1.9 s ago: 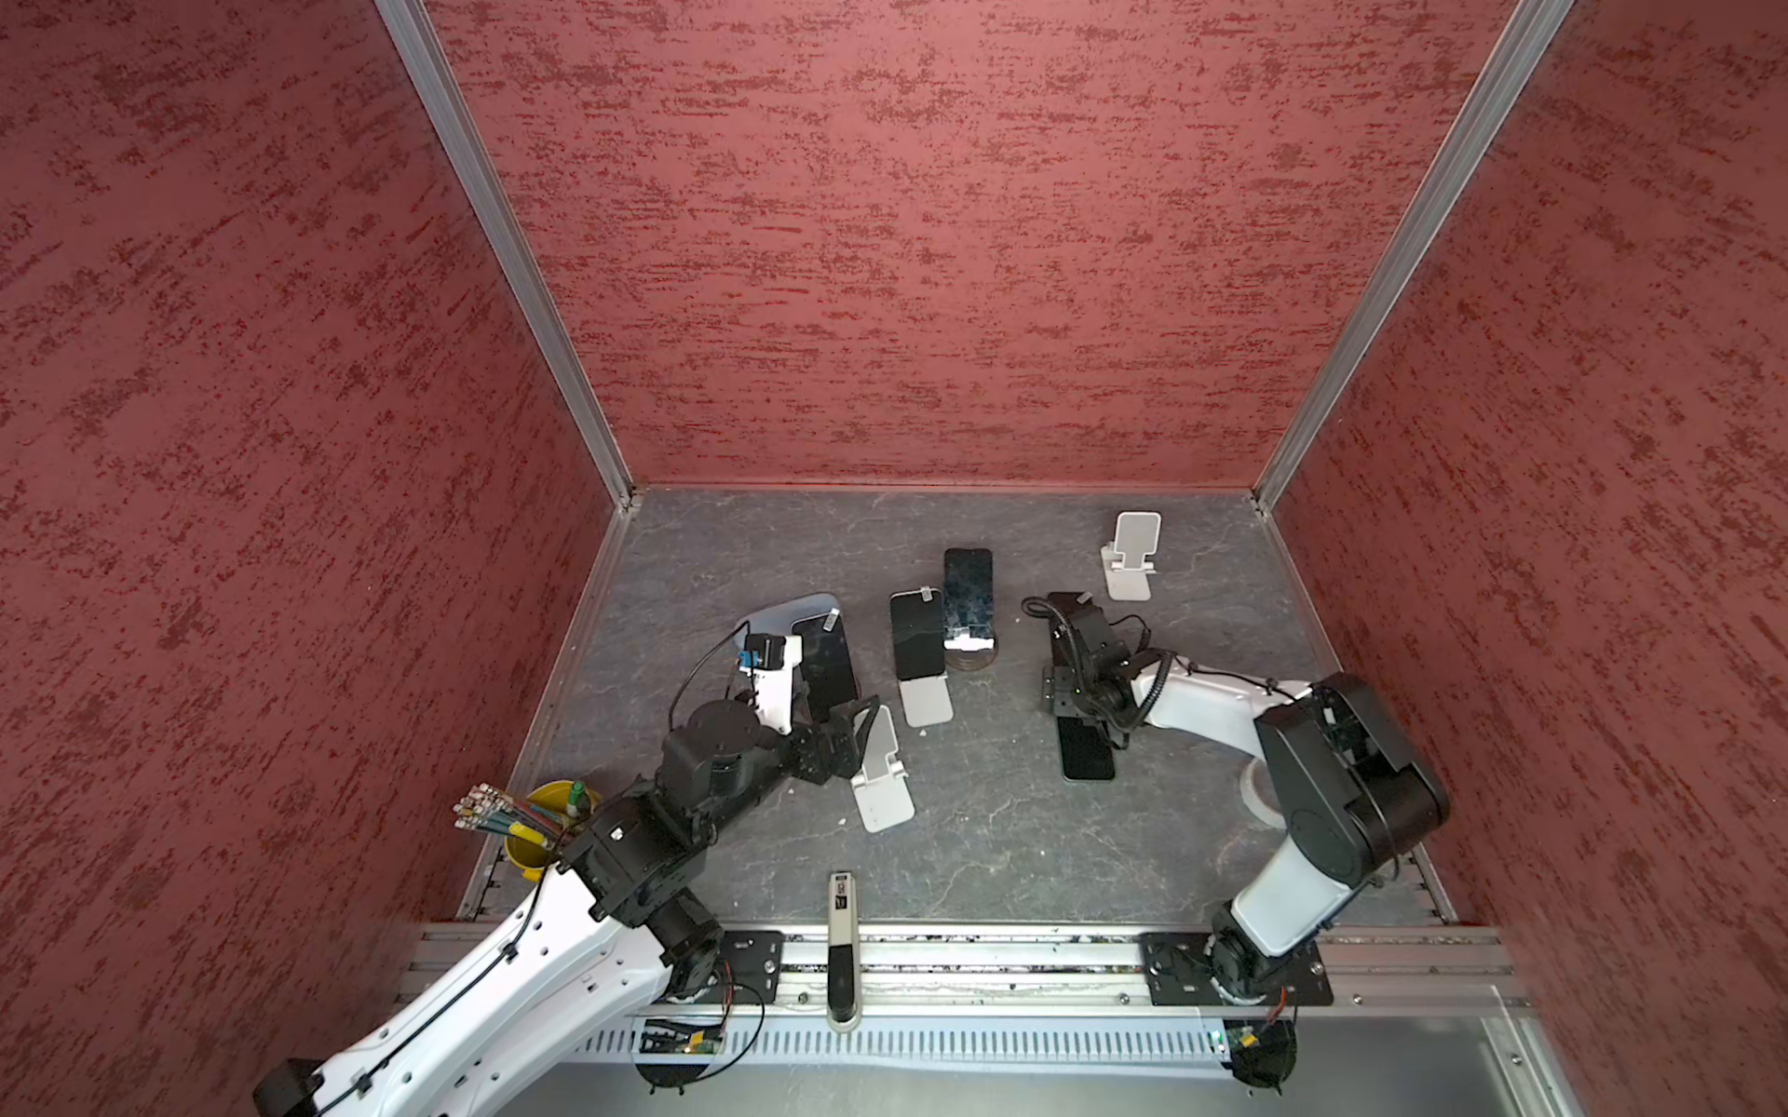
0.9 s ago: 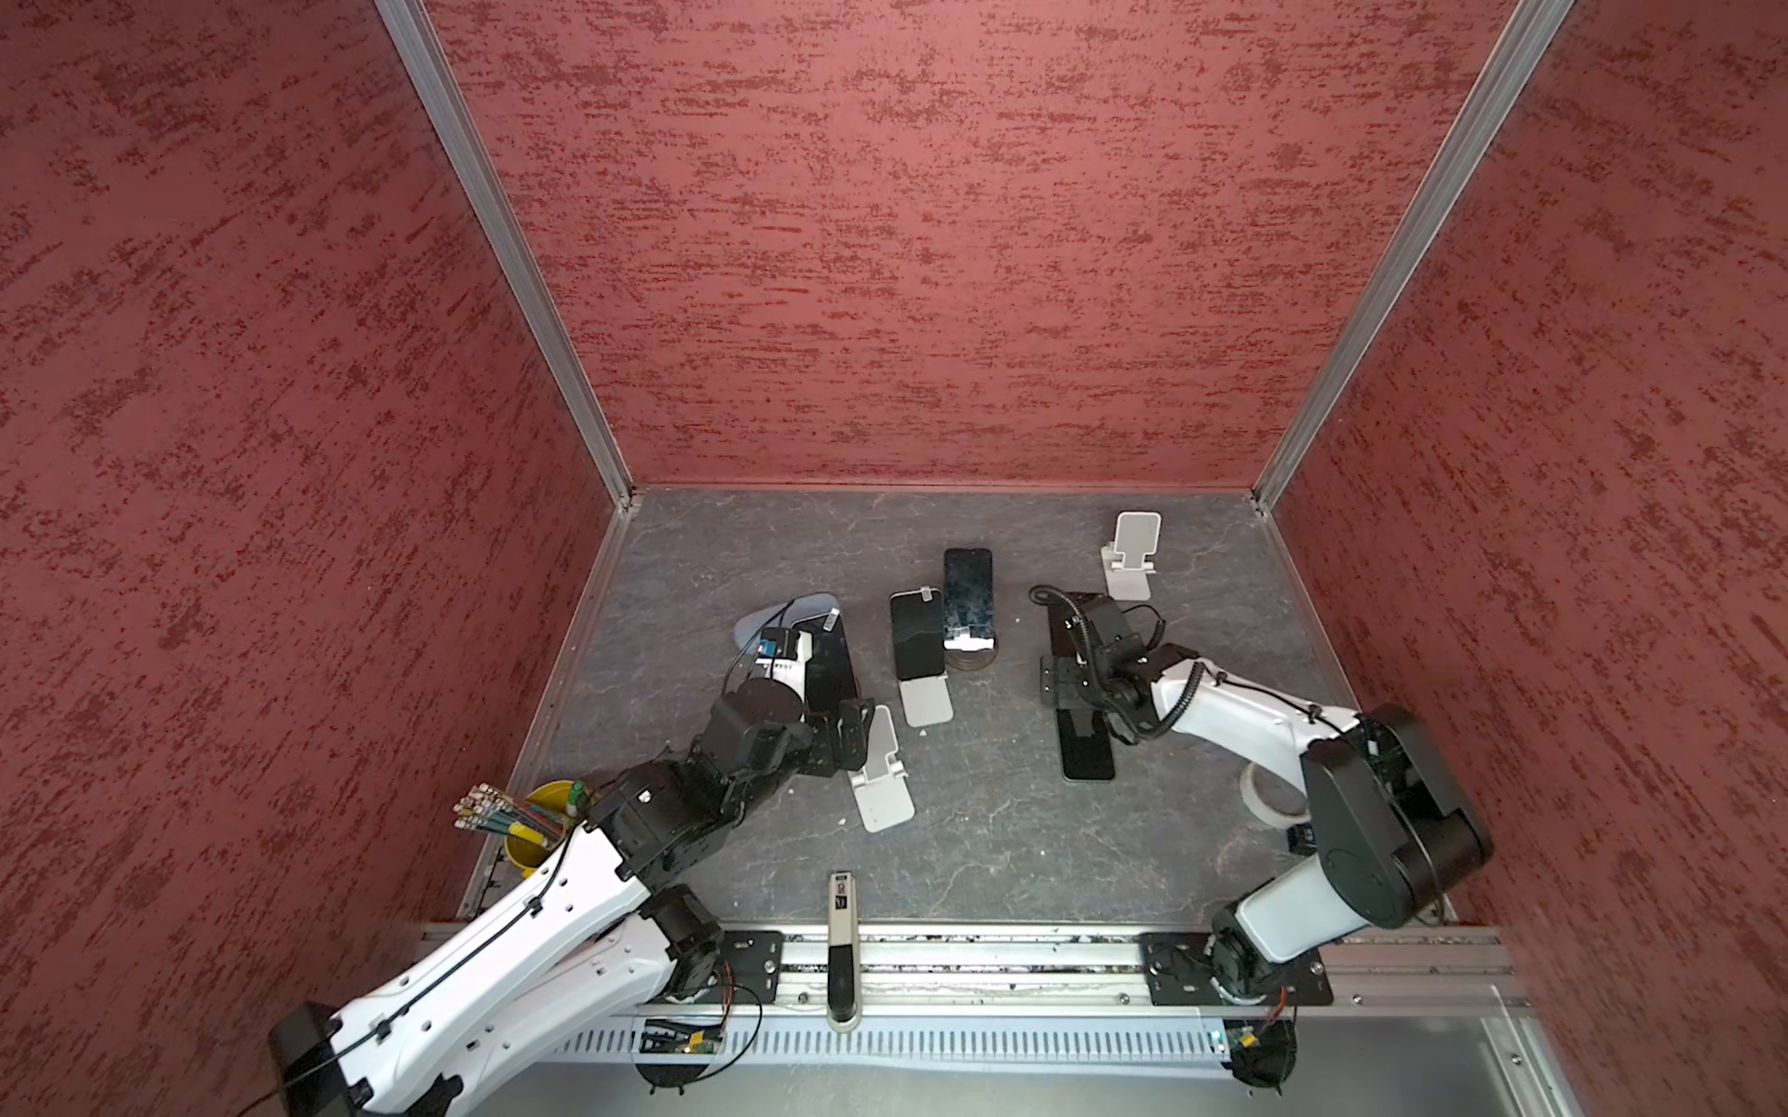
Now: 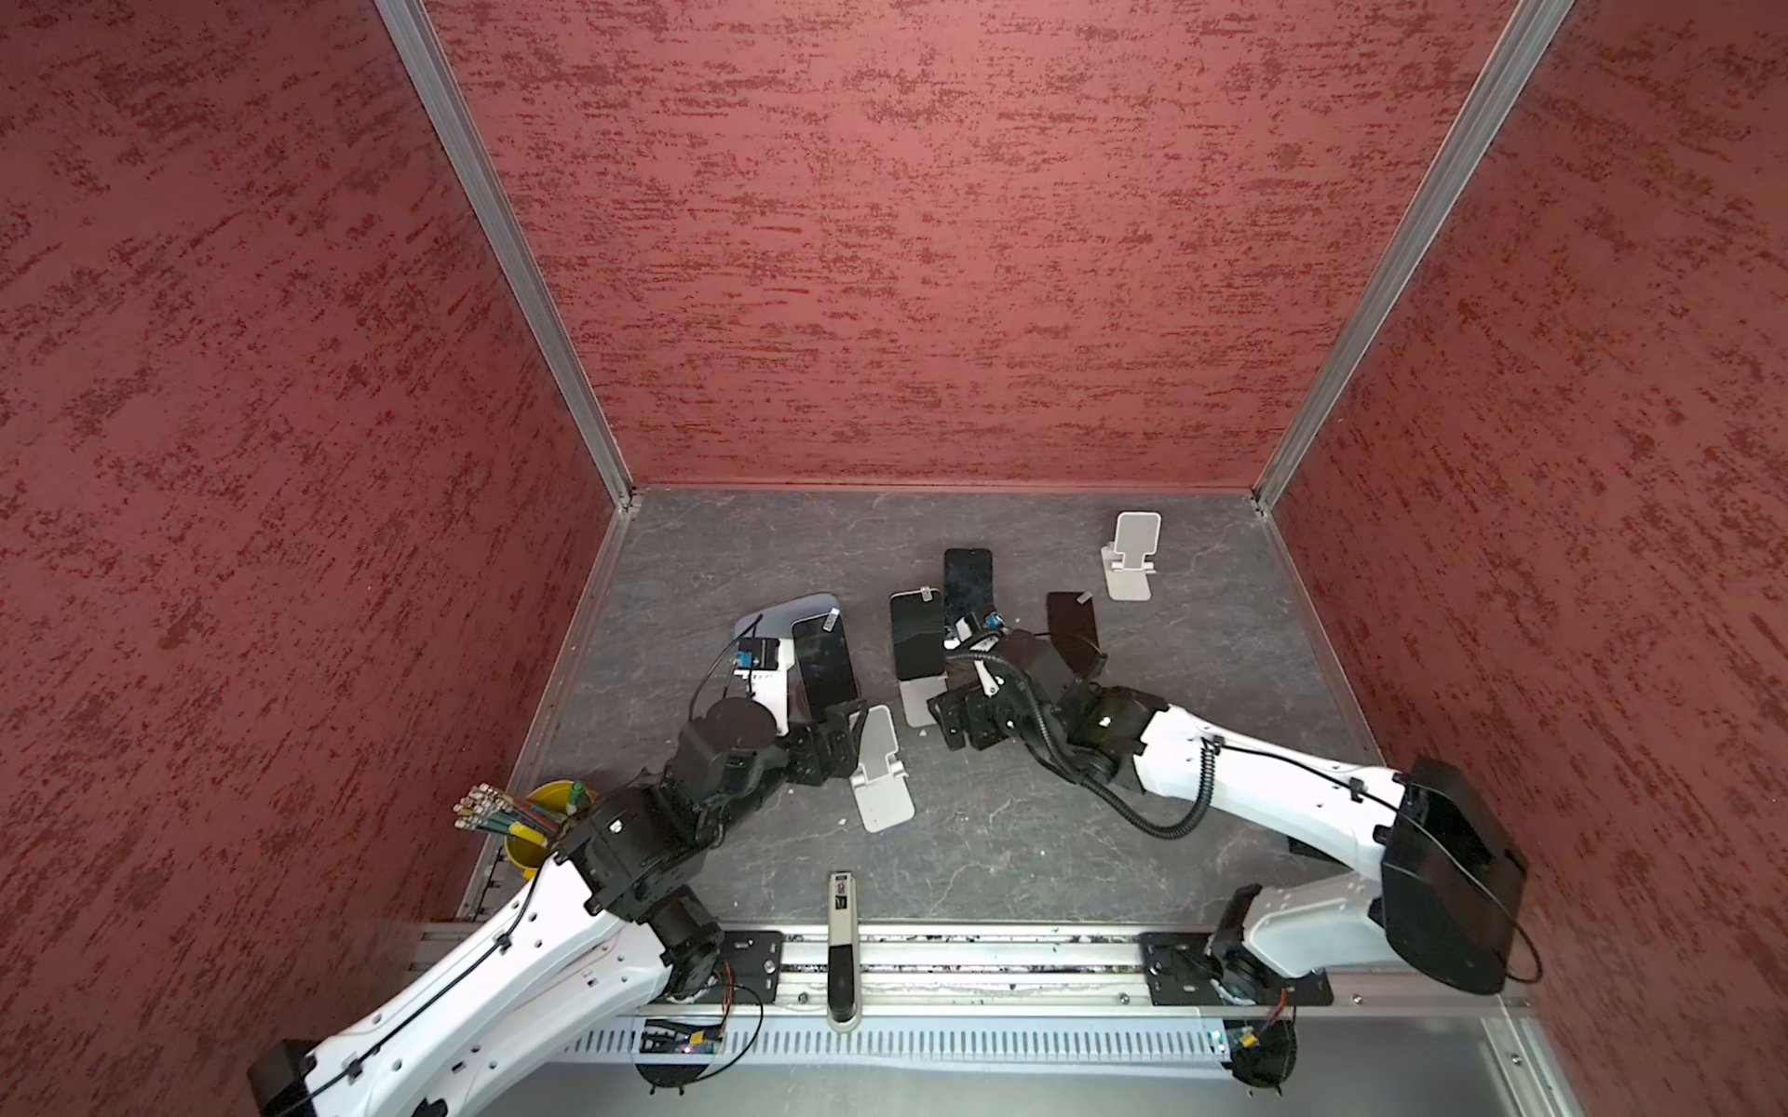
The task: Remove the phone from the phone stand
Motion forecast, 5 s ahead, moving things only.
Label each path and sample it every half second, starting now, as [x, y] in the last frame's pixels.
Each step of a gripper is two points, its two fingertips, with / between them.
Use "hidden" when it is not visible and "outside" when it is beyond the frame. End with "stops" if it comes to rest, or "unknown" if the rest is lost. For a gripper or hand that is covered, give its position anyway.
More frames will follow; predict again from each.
white folding phone stand: [880, 768] [880, 768] [880, 768] [886, 767] [914, 762] [978, 746] [1059, 704] [1120, 667] [1151, 645] [1147, 635] [1144, 626]
robot's left gripper: [795, 700]/[866, 706] [786, 703]/[853, 711] [781, 708]/[846, 719] [780, 709]/[845, 719] [788, 710]/[853, 721] [824, 711]/[889, 723] [827, 703]/[892, 715] [823, 703]/[889, 715] [818, 697]/[886, 710] [820, 672]/[889, 693] [828, 662]/[896, 683]
robot's right gripper: [929, 706]/[987, 680] [851, 745]/[910, 709] [839, 734]/[898, 704] [850, 726]/[891, 707] [870, 725]/[912, 706] [948, 712]/[991, 698] [1037, 661]/[1082, 657] [1103, 623]/[1148, 625] [1134, 603]/[1176, 604] [1137, 601]/[1174, 595] [1124, 593]/[1158, 582]

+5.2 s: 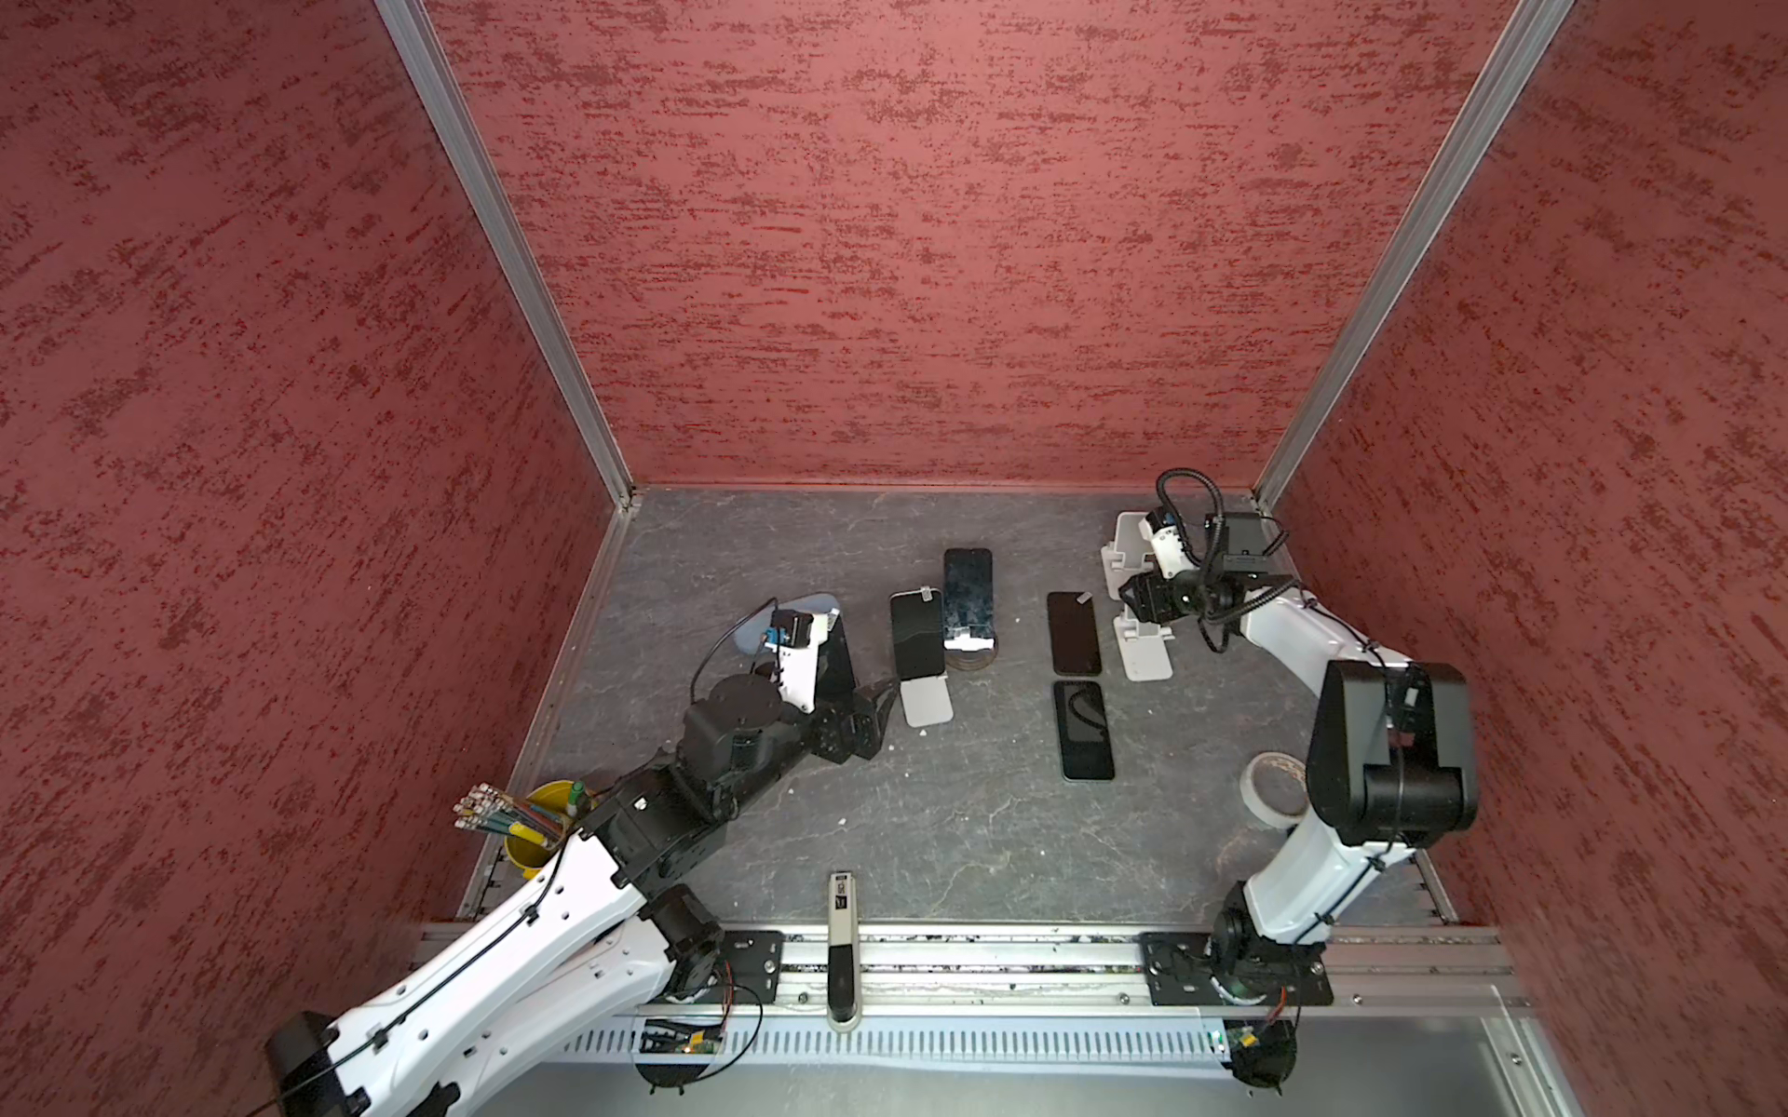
robot's left gripper: [829, 661]/[898, 682] [827, 660]/[895, 681] [829, 666]/[898, 683] [815, 668]/[886, 677] [798, 674]/[872, 677] [822, 674]/[895, 676] [857, 646]/[930, 642] [878, 639]/[949, 636] [887, 633]/[955, 629] [891, 624]/[955, 618] [895, 620]/[945, 615]
robot's right gripper: [1123, 591]/[1158, 579] [1121, 589]/[1168, 578] [1129, 566]/[1188, 558] [1070, 557]/[1131, 541] [1017, 576]/[1077, 561] [1018, 602]/[1079, 594] [1019, 605]/[1080, 601] stops

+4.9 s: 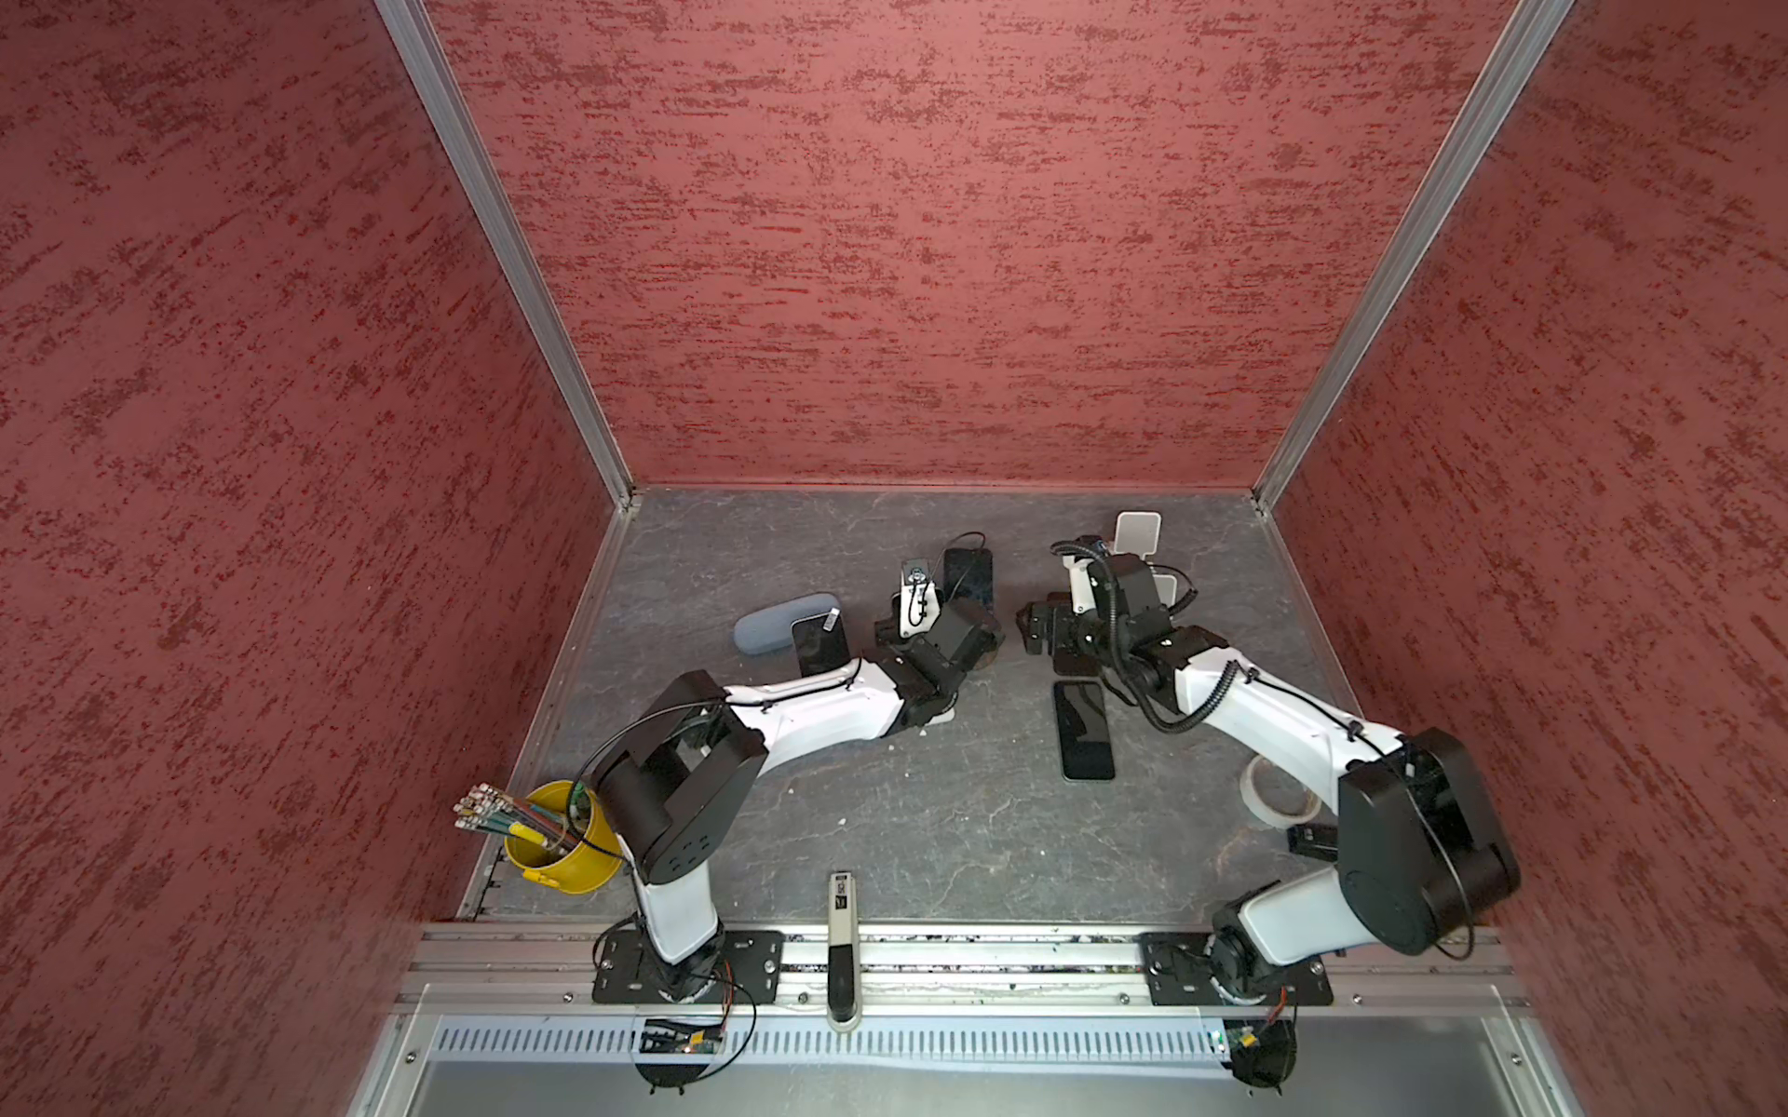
black smartphone: [916, 634] [924, 639] [942, 652] [981, 684] [1004, 713] [1017, 734] [1024, 739] [1033, 746] [1035, 749] [1020, 749] [1003, 743]
robot's left gripper: [895, 620]/[945, 615] [895, 621]/[946, 617] [914, 623]/[967, 628] [958, 643]/[1013, 657] [983, 683]/[1037, 696] [991, 707]/[1043, 713] [998, 720]/[1049, 722] [1006, 722]/[1057, 722] [1011, 725]/[1062, 723] [983, 726]/[1032, 722] [978, 725]/[1027, 721]
robot's right gripper: [1016, 618]/[1075, 613] [1016, 618]/[1075, 614] [1015, 618]/[1074, 613] [1019, 612]/[1079, 608] [1029, 597]/[1091, 593] [1049, 585]/[1115, 584] [1054, 595]/[1120, 593] [1062, 596]/[1130, 595] [1081, 598]/[1151, 599] stops

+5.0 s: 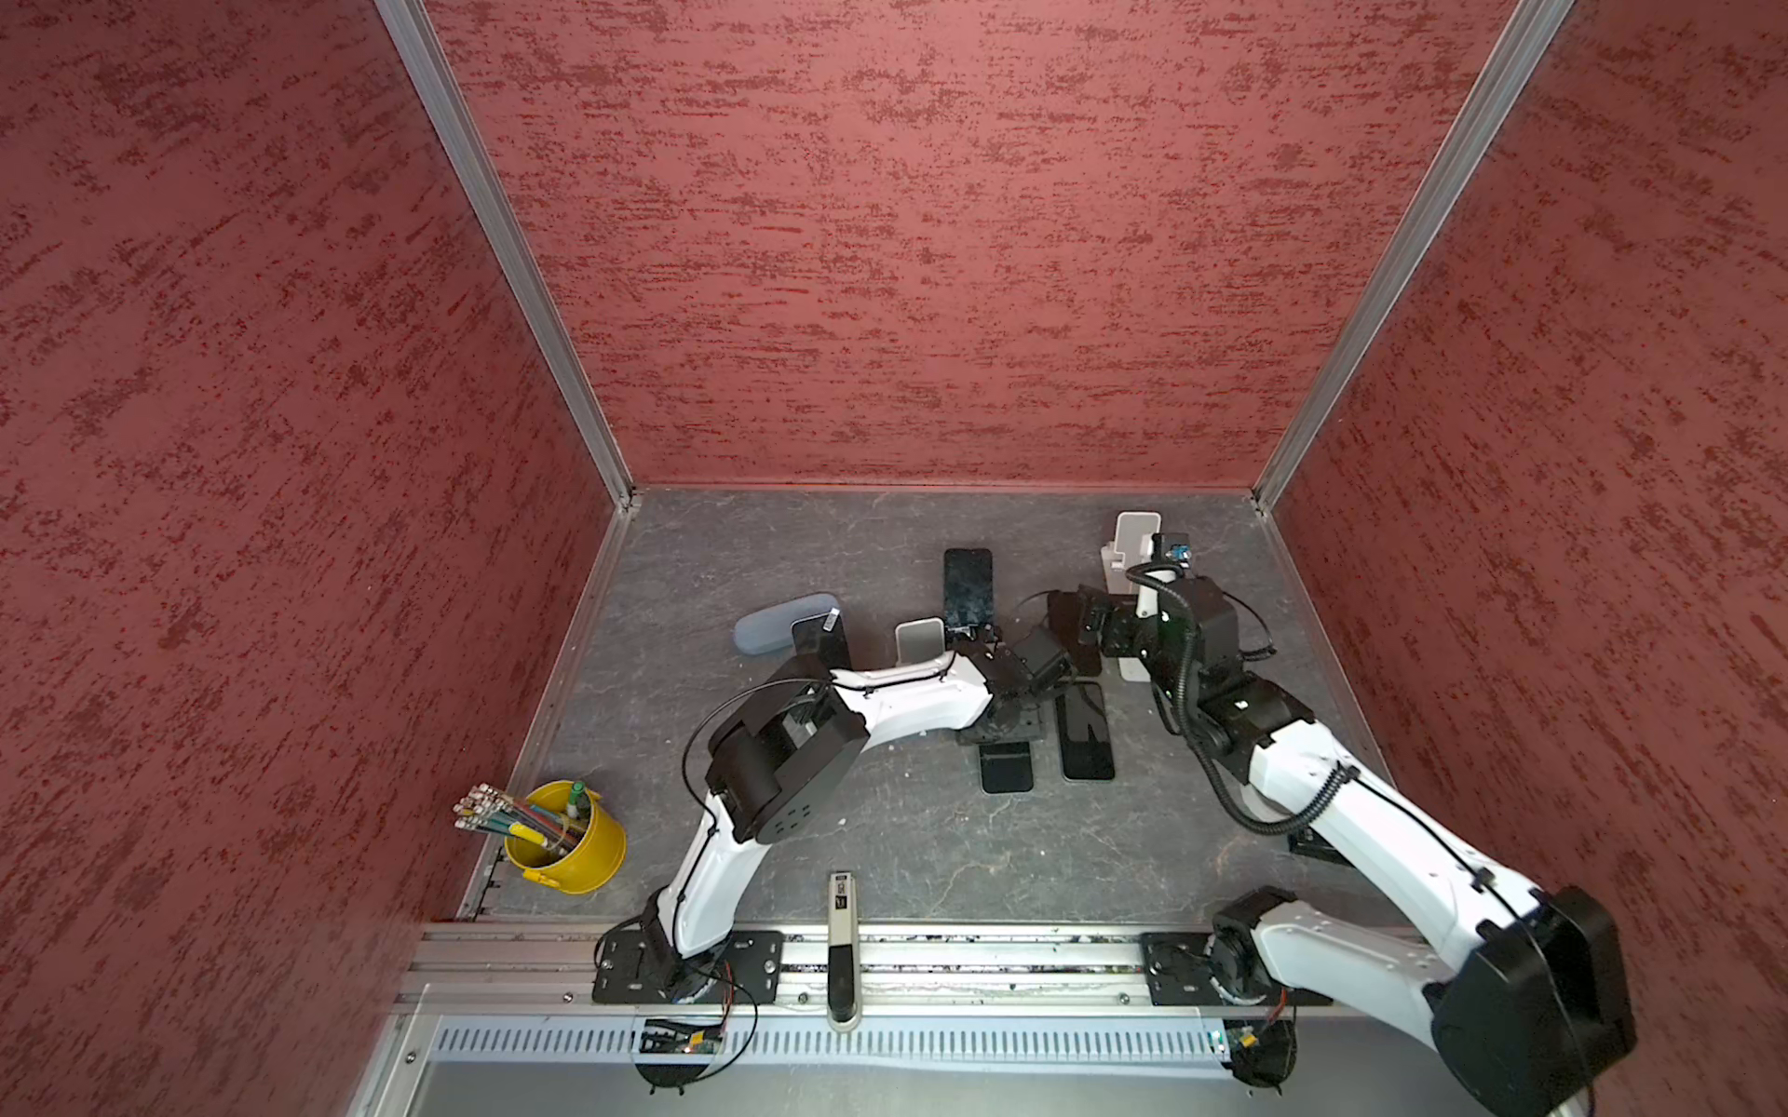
robot's left gripper: [978, 725]/[1027, 721] [991, 719]/[1040, 715] [990, 719]/[1042, 715] [991, 720]/[1044, 716] [994, 721]/[1048, 717] [988, 724]/[1042, 719] [957, 688]/[1016, 687] [890, 679]/[956, 679] [827, 674]/[895, 667] [797, 685]/[866, 674] [782, 697]/[852, 685]
robot's right gripper: [1079, 589]/[1149, 589] [1097, 582]/[1170, 585] [1096, 581]/[1168, 584] [1096, 580]/[1168, 583] [1094, 581]/[1166, 584] [1088, 585]/[1159, 588] [1078, 587]/[1147, 590] [1038, 593]/[1102, 592] [978, 592]/[1041, 584] [910, 615]/[971, 599] [889, 628]/[950, 610]

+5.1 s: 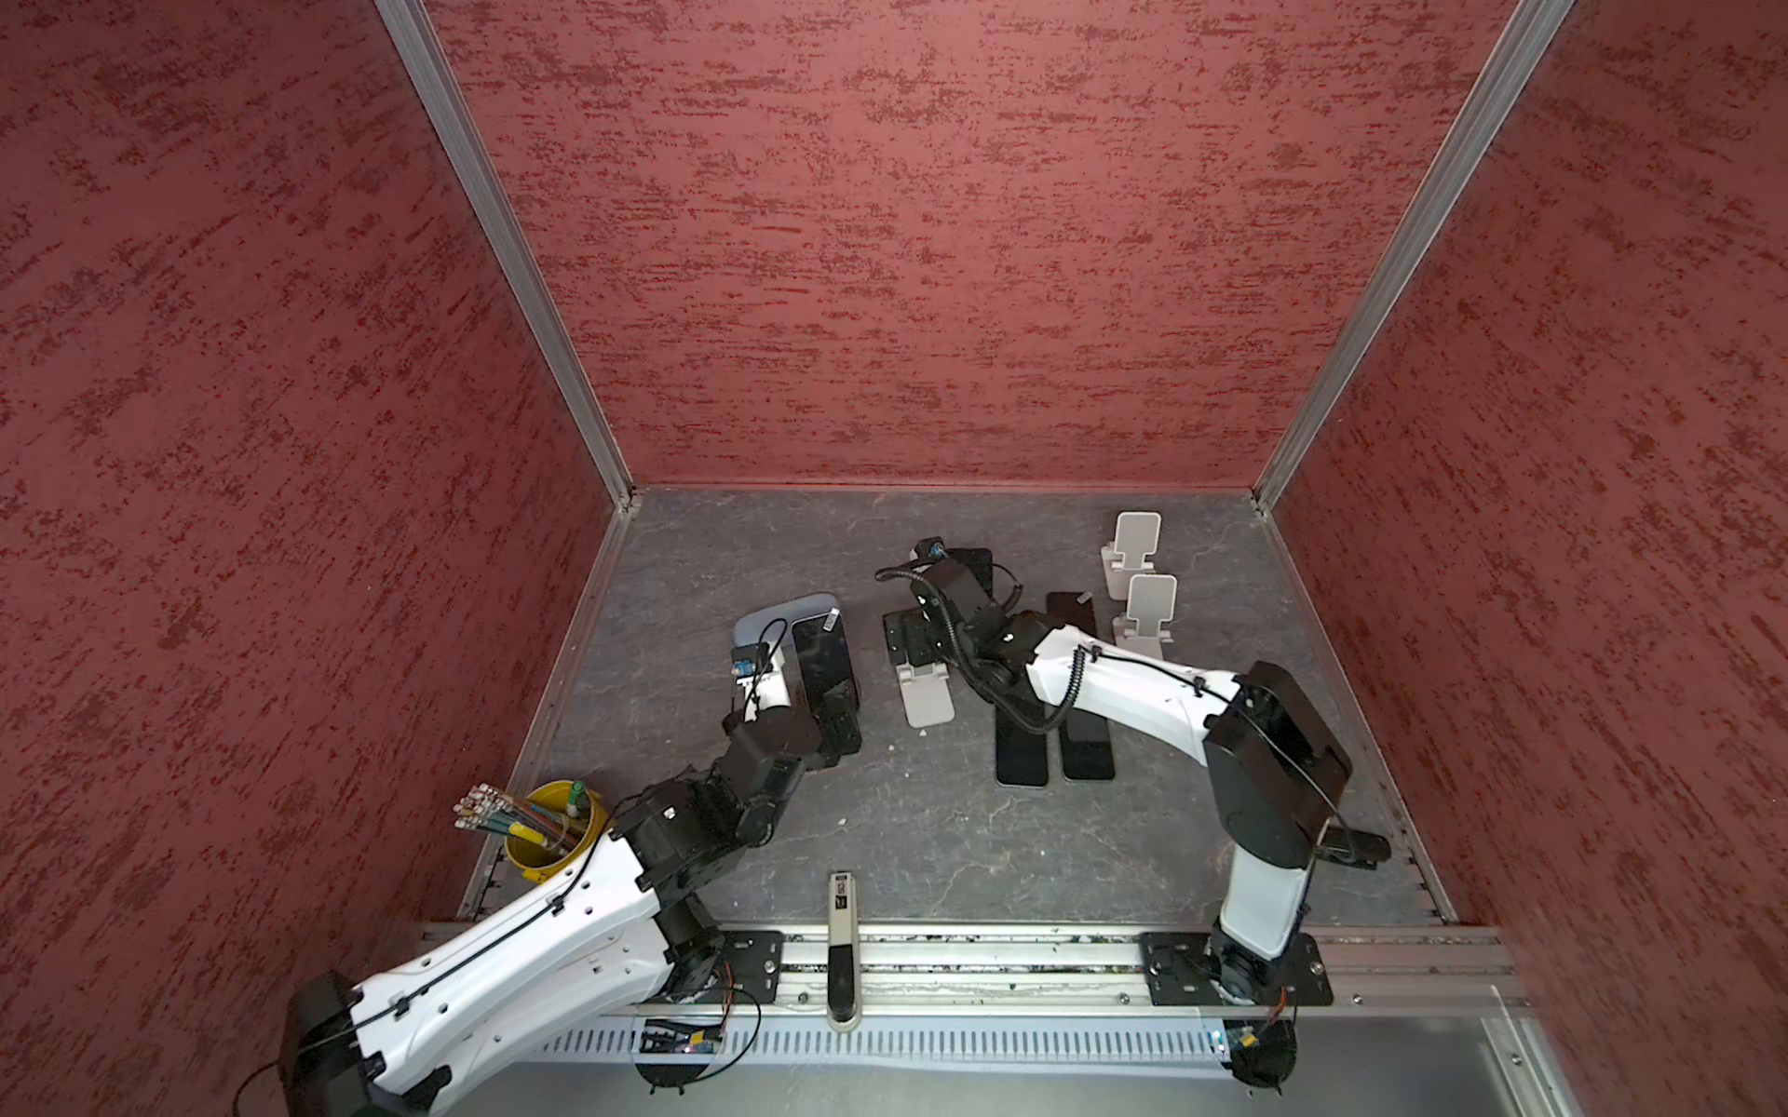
white folding phone stand: [922, 673] [922, 673] [921, 673] [919, 670] [934, 669] [978, 674] [1039, 649] [1059, 620] [1051, 578] [1029, 570] [1023, 570]
robot's left gripper: [779, 699]/[850, 687] [767, 704]/[837, 690] [765, 704]/[833, 689] [764, 704]/[833, 688] [776, 706]/[844, 692] [801, 683]/[870, 674] [837, 675]/[904, 672] [846, 673]/[913, 670] stops
robot's right gripper: [886, 626]/[946, 609] [881, 634]/[938, 617] [894, 634]/[935, 622] [893, 636]/[934, 621] [902, 628]/[944, 611] [956, 627]/[1000, 611] [1029, 601]/[1074, 593] [1044, 582]/[1087, 576] [1041, 531]/[1083, 527] [1016, 531]/[1053, 526] [1010, 531]/[1046, 527]

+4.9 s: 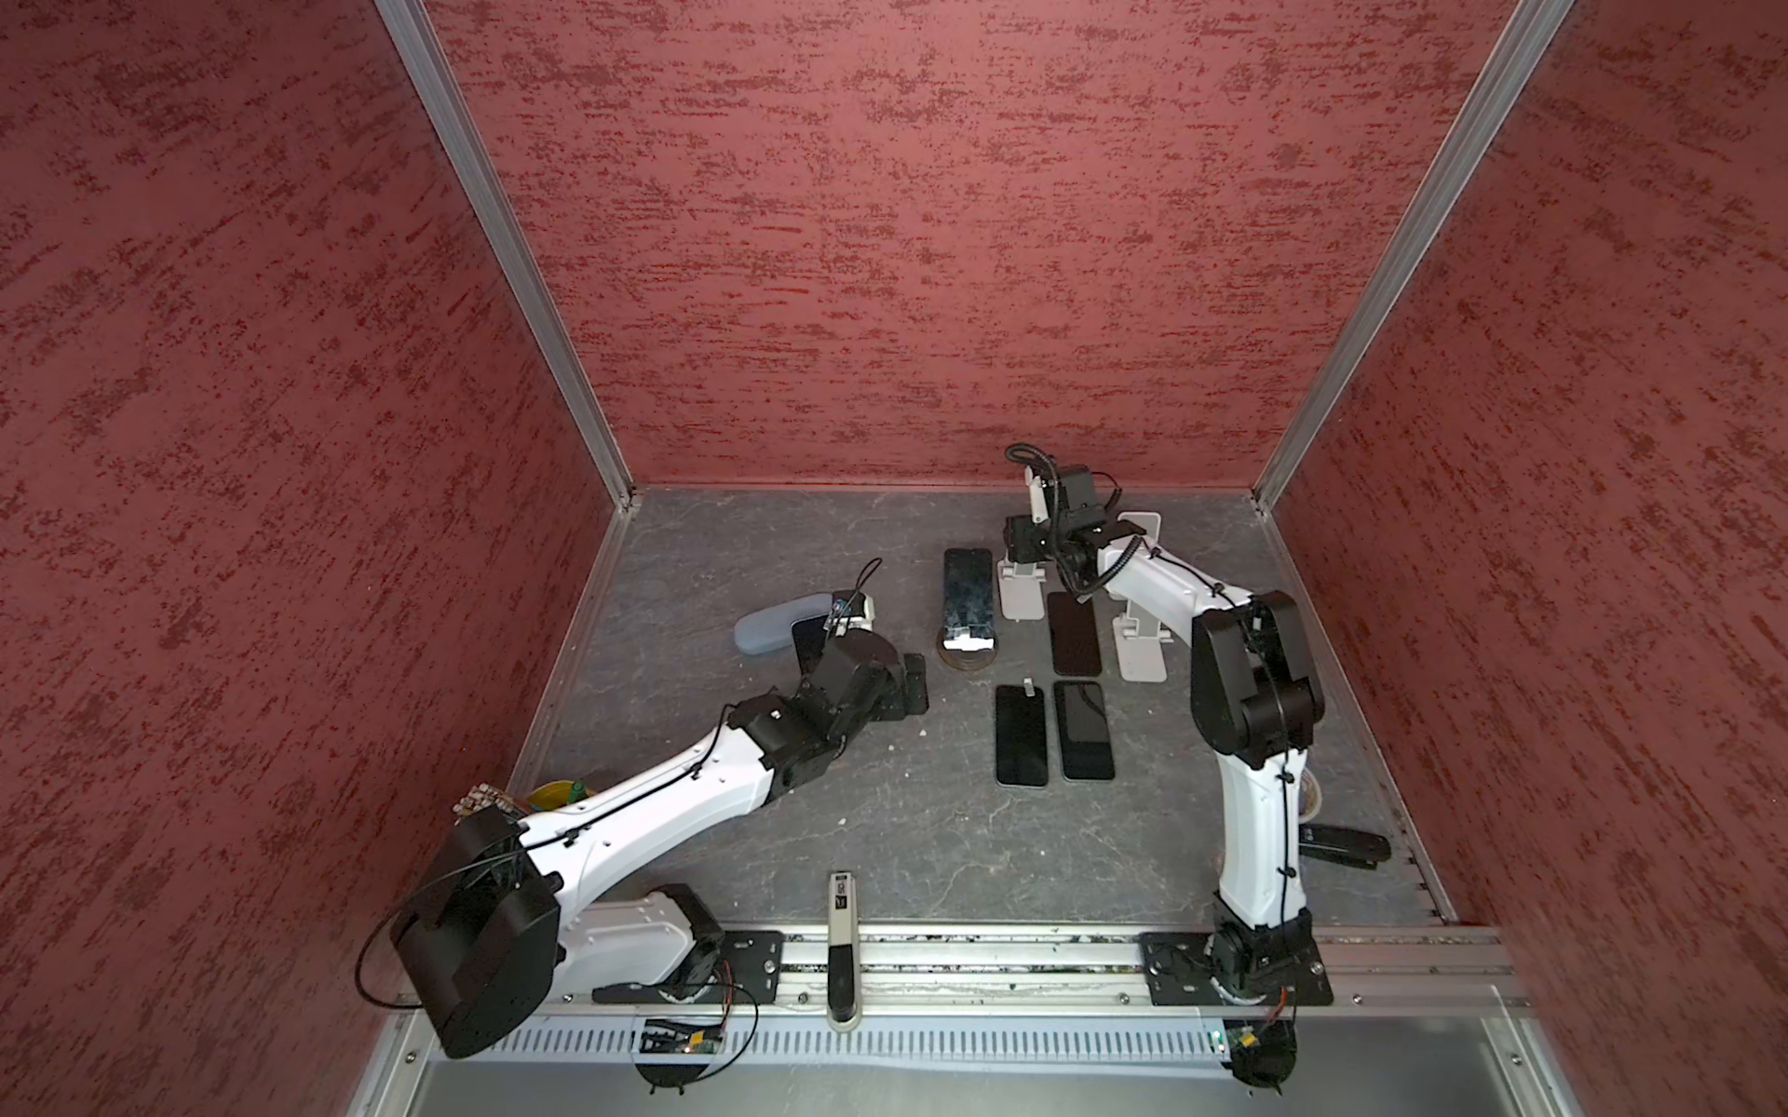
robot's right gripper: [1010, 532]/[1047, 527] [1005, 533]/[1044, 527] [1001, 534]/[1048, 528] [1016, 522]/[1069, 517] [993, 528]/[1050, 521] [966, 540]/[1023, 529] [944, 588]/[1003, 575] [938, 592]/[996, 581] stops

